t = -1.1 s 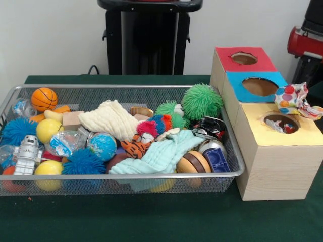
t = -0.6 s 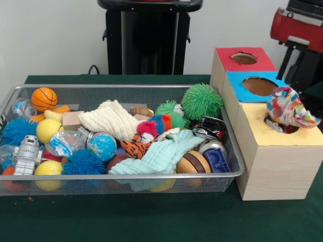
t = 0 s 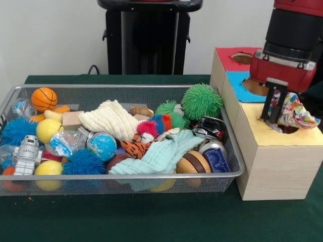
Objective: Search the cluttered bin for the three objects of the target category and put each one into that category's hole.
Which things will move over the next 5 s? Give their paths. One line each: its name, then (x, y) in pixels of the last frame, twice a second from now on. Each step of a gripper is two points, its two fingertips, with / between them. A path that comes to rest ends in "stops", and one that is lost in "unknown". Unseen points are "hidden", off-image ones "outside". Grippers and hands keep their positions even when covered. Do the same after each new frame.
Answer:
crumpled polka-dot paper: (291, 110) (298, 105) (297, 104) (297, 103) (297, 103) (297, 103) (297, 103) (297, 103) (297, 103) (297, 103) (295, 104)
robot gripper: (263, 119)/(272, 124) (271, 109)/(280, 113) (271, 89)/(280, 92) (276, 67)/(286, 70) (291, 46)/(301, 49) outside outside outside (306, 95)/(314, 99) (300, 91)/(308, 95) (285, 94)/(294, 99)

